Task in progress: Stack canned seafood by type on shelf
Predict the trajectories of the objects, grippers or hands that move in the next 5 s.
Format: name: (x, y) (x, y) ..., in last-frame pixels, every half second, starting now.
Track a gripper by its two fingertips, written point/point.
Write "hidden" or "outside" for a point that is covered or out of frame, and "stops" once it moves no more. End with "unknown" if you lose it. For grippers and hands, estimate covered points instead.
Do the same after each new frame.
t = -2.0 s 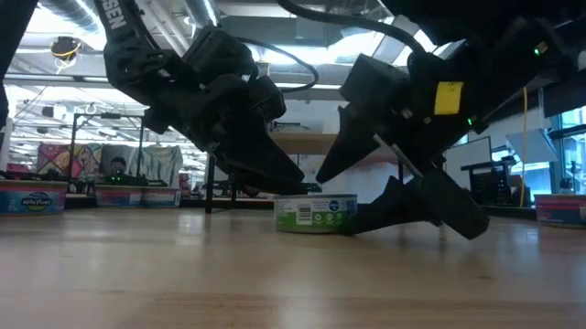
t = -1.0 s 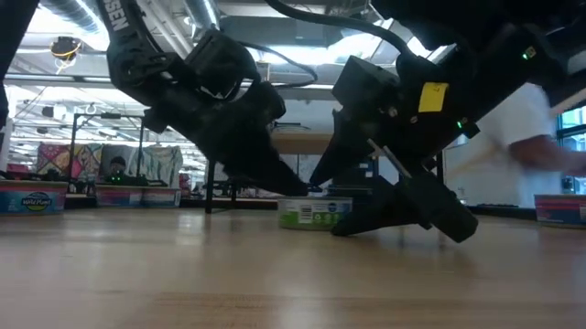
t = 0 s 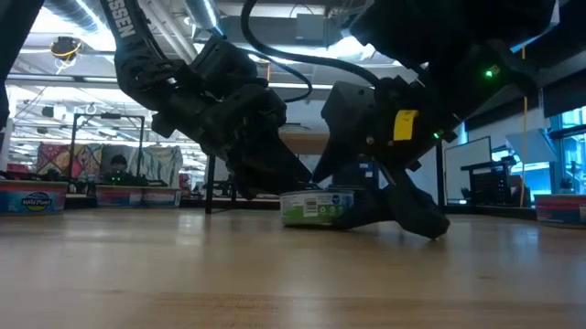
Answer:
green-label seafood can: (317, 208) (316, 203) (320, 195) (320, 157) (308, 72) (296, 92) (292, 111) (292, 115) (292, 119) stops
robot's left gripper: (296, 215)/(298, 201) (296, 214)/(298, 201) (298, 201)/(300, 187) (251, 189)/(251, 183) (203, 168)/(197, 162) (193, 174)/(189, 169) (193, 175)/(191, 171) (193, 175)/(191, 171) (193, 175)/(191, 171) (191, 176)/(189, 172) (200, 168)/(194, 167)
robot's right gripper: (335, 232)/(318, 188) (331, 231)/(320, 202) (328, 221)/(322, 202) (333, 172)/(327, 156) (314, 78)/(313, 67) (298, 88)/(300, 82) (295, 113)/(298, 107) (292, 120)/(300, 105) (294, 112)/(305, 102) (297, 86)/(300, 82) (311, 144)/(307, 143)

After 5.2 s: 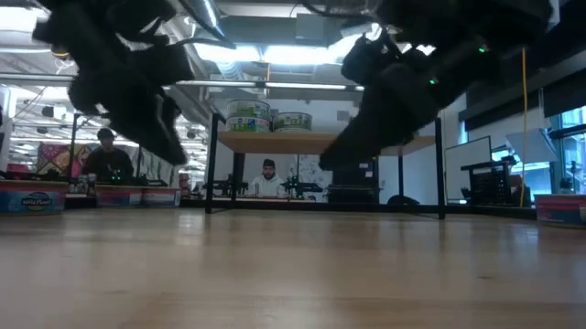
blue and pink seafood can: (32, 197) (32, 197) (32, 197) (88, 200) (187, 204) (263, 207) (265, 207) (272, 207) (282, 202) (285, 199) (285, 198)
robot's left gripper: (187, 164)/(179, 164) (61, 150)/(60, 159) (34, 178)/(25, 182) (92, 189)/(88, 190) (190, 198)/(188, 198) (281, 183)/(280, 183) (259, 153)/(249, 151) (258, 187)/(248, 186) (266, 203)/(261, 198) (267, 203)/(264, 195) (269, 200)/(267, 192)
robot's right gripper: (320, 160)/(319, 164) (317, 176)/(323, 180) (317, 180)/(318, 184) (316, 177)/(317, 182) (311, 167)/(313, 175) (311, 167)/(313, 174) (311, 165)/(313, 174) (306, 159)/(309, 169) (291, 162)/(288, 150) (317, 198)/(295, 153) (310, 232)/(287, 181)

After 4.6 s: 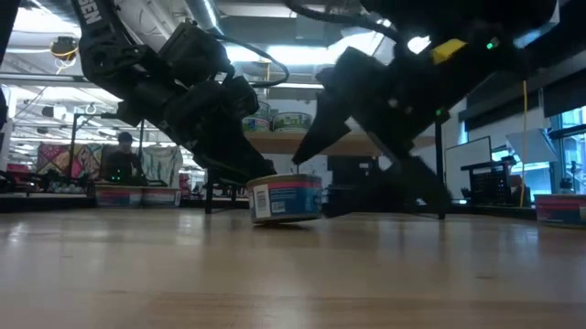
blue and pink seafood can: (285, 199) (285, 197) (284, 193) (289, 169) (304, 123) (319, 76) (332, 101) (334, 113) (331, 120) stops
robot's left gripper: (267, 202)/(265, 195) (269, 201)/(266, 192) (270, 197)/(268, 189) (234, 172)/(232, 166) (195, 187)/(190, 182) (195, 187)/(194, 186) stops
robot's right gripper: (323, 213)/(296, 164) (306, 236)/(285, 186) (296, 228)/(285, 201) (299, 183)/(292, 160) (316, 88)/(315, 72) (323, 68)/(326, 56) (331, 102)/(334, 93) (332, 121)/(334, 111) (329, 129)/(333, 112) (329, 130)/(335, 115) (322, 115)/(330, 105)

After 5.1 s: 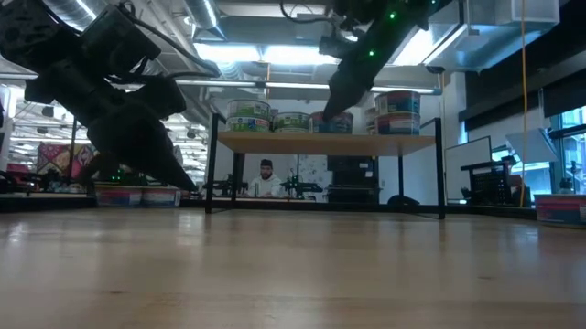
blue and pink seafood can: (331, 124) (338, 131) stops
blue and pink seafood can: (119, 196) (119, 196) (119, 196) (119, 196) (119, 196) (119, 196) (119, 196) (119, 196) (129, 197) (133, 198) (151, 200)
robot's left gripper: (193, 189)/(191, 188) (194, 188)/(193, 187) (194, 188)/(193, 187) (193, 189)/(192, 189) (139, 170)/(141, 178) (116, 148)/(126, 159) (124, 157)/(134, 167) (115, 181)/(118, 188) (126, 185)/(128, 188) (135, 189)/(136, 190) (126, 192)/(126, 192)
robot's right gripper: (324, 118)/(332, 108) (333, 121)/(344, 109) (326, 102)/(337, 90) (312, 86)/(308, 84) (332, 139)/(334, 141) (330, 138)/(333, 143) (327, 145)/(330, 148) (325, 157)/(328, 158) stops

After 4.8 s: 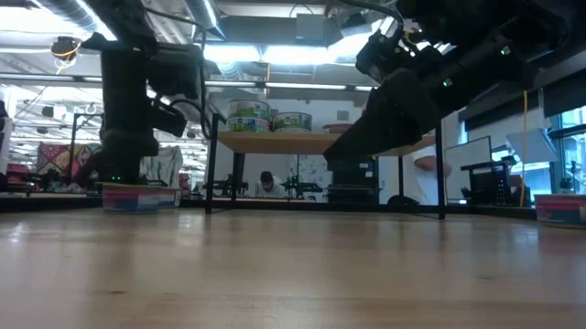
blue and pink seafood can: (131, 198) (180, 202) (230, 206) (236, 207) (237, 207) (239, 202) (240, 198) (240, 197) (240, 194) (264, 163) (306, 78)
robot's left gripper: (126, 191)/(126, 191) (152, 193)/(152, 193) (223, 183)/(223, 183) (237, 150)/(229, 147) (226, 186)/(213, 185) (220, 195)/(212, 193) (220, 197)/(213, 193) (222, 195)/(215, 190) (223, 194)/(216, 189) (222, 170)/(218, 161) (201, 167)/(198, 161)
robot's right gripper: (325, 157)/(328, 158) (325, 157)/(328, 157) (324, 156)/(328, 157) (325, 155)/(326, 157) (320, 146)/(322, 151) (284, 160)/(283, 149) (276, 200)/(260, 160) (266, 221)/(249, 172) (255, 224)/(241, 187) (270, 192)/(264, 170) (309, 70)/(309, 56)

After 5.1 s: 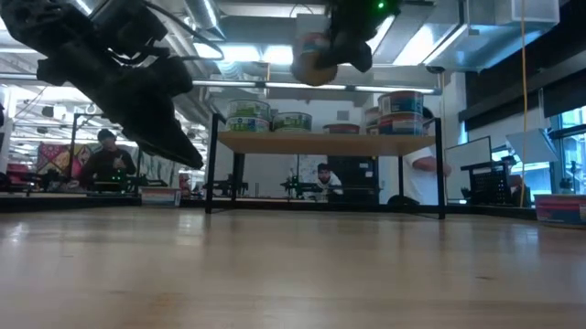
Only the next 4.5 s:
blue and pink seafood can: (314, 59) (324, 78) (333, 97) (341, 112) stops
robot's left gripper: (201, 167)/(199, 161) (204, 163)/(202, 157) (205, 162)/(203, 156) (205, 162)/(203, 156) (205, 162)/(203, 156) (178, 174)/(182, 175) (168, 168)/(179, 171) (158, 149)/(172, 154) (156, 172)/(170, 177) (160, 180)/(169, 184)
robot's right gripper: (316, 67)/(317, 54) (338, 102)/(340, 93) (339, 115)/(343, 104) (336, 120)/(343, 107) (333, 115)/(341, 103) (325, 102)/(329, 92) (335, 142)/(331, 132) (344, 163)/(342, 153) stops

